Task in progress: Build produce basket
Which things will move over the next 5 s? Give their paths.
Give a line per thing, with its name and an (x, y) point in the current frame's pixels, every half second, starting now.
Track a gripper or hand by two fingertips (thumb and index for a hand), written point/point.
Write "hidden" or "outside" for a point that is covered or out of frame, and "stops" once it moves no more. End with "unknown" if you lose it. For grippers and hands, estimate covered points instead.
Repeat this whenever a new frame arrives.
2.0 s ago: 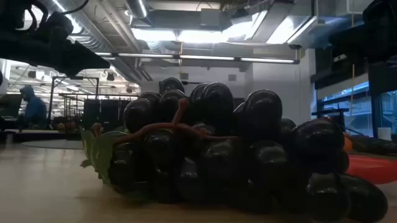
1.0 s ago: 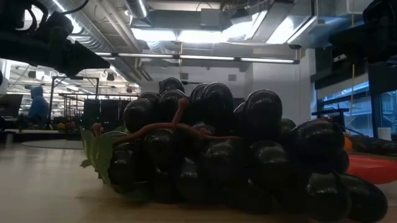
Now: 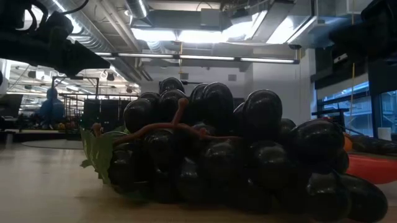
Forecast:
robot's left gripper: (109, 63)/(109, 63) (109, 63)/(109, 63) (109, 63)/(109, 63) (109, 63)/(109, 63) (107, 33)/(107, 33) (105, 31)/(105, 31) (93, 34)/(93, 34) (93, 34)/(93, 34) (93, 34)/(93, 34) (94, 33)/(94, 33) (83, 26)/(83, 26)
robot's right gripper: (331, 34)/(330, 34) (317, 19)/(317, 19) (300, 21)/(300, 21) (290, 29)/(290, 29) (280, 35)/(280, 35) (280, 35)/(280, 35) (278, 37)/(278, 37) (277, 33)/(279, 42) (256, 31)/(253, 41) (245, 51)/(242, 59) (242, 56)/(238, 63)

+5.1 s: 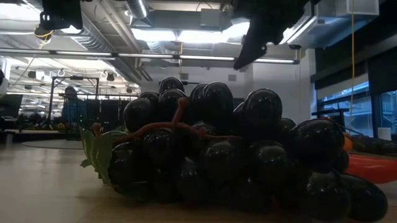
yellow pear: hidden hidden hidden hidden hidden (178, 33) (163, 46) (136, 82) hidden hidden hidden
hand on the left: outside outside outside outside outside outside outside outside outside (10, 108)/(14, 115) (32, 114)/(38, 120)
robot's left gripper: (83, 26)/(83, 26) (83, 26)/(83, 26) (83, 26)/(83, 26) (83, 26)/(83, 26) (83, 26)/(83, 26) (89, 31)/(89, 31) (94, 35)/(94, 35) stops
robot's right gripper: (238, 63)/(234, 69) (223, 96)/(219, 97) (221, 104)/(219, 104) (220, 104)/(220, 104) (208, 70)/(208, 70) (185, 18)/(185, 18) (167, 30)/(167, 30) (143, 68)/(143, 68) (146, 90)/(146, 90) (151, 92)/(152, 92) (152, 92)/(152, 92)

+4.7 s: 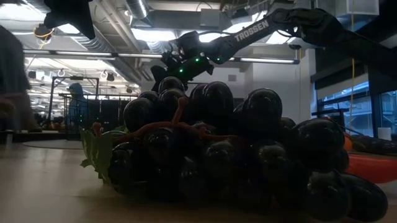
hand on the left: (10, 108)/(14, 115) (47, 118)/(54, 123) outside outside outside (82, 121)/(79, 126) (73, 122)/(69, 127) (74, 105)/(73, 111) (92, 76)/(96, 80) (95, 71)/(97, 76) (87, 71)/(89, 76)
hand on the right: outside outside outside outside outside outside outside outside (139, 84)/(143, 87) (155, 84)/(159, 86) (154, 76)/(159, 77)
robot's left gripper: (96, 37)/(96, 37) (96, 37)/(96, 37) (96, 37)/(96, 37) (96, 37)/(96, 37) (94, 38)/(94, 38) (93, 38)/(93, 37) (62, 43)/(68, 38) outside outside outside outside
robot's right gripper: (152, 92)/(152, 92) (152, 92)/(152, 92) (154, 93)/(154, 93) (153, 92)/(155, 93) (152, 73)/(152, 74) (167, 42)/(167, 42) (194, 6)/(194, 6) outside outside stops

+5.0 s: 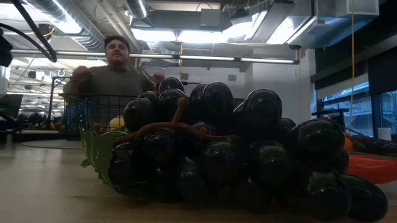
corn in green husk: hidden hidden hidden (6, 110) (23, 62) (93, 55) (115, 38) (120, 51) (130, 69) (150, 71) (134, 84)
hand on the left: (87, 71)/(89, 76) outside outside (138, 61)/(145, 75) (153, 80)/(157, 86) outside outside outside outside outside outside
robot's left gripper: outside outside outside outside (12, 25)/(12, 25) (104, 8)/(104, 8) outside (119, 20)/(119, 20) (150, 41)/(150, 41) (156, 39)/(156, 39) (150, 46)/(150, 46)

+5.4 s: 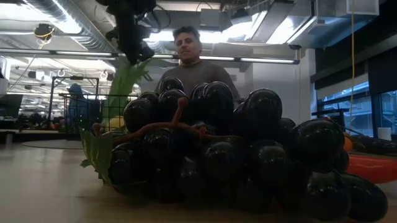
corn in green husk: (120, 94) (112, 93) (104, 93) (106, 96) (101, 99) (100, 99) (100, 99) (99, 101) (99, 100) stops
robot's left gripper: (134, 63)/(134, 63) (121, 59)/(121, 59) (117, 64)/(117, 64) (112, 64)/(112, 64) (110, 68)/(110, 68) (109, 69)/(109, 69) (110, 69)/(110, 69) (105, 69)/(107, 70) (103, 66)/(106, 68) (105, 61)/(108, 63) (105, 69)/(108, 70)

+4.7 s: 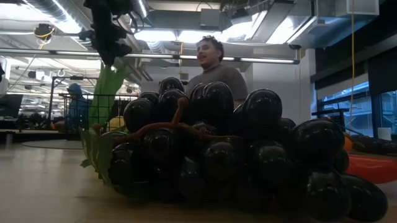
hand on the right: outside outside (192, 69)/(191, 64) outside outside outside (206, 52)/(202, 50) (209, 50)/(205, 48) outside outside outside
robot's left gripper: (107, 64)/(110, 65) (105, 69)/(108, 70) (105, 69)/(106, 70) (101, 64)/(105, 66) (111, 58)/(114, 59) (125, 31)/(127, 28) (113, 16)/(114, 12) (113, 13)/(113, 9) stops
robot's right gripper: outside outside outside outside outside outside (270, 14)/(270, 14) (313, 42)/(313, 42) (325, 71)/(326, 74) (332, 108)/(335, 109) (334, 124)/(337, 124)

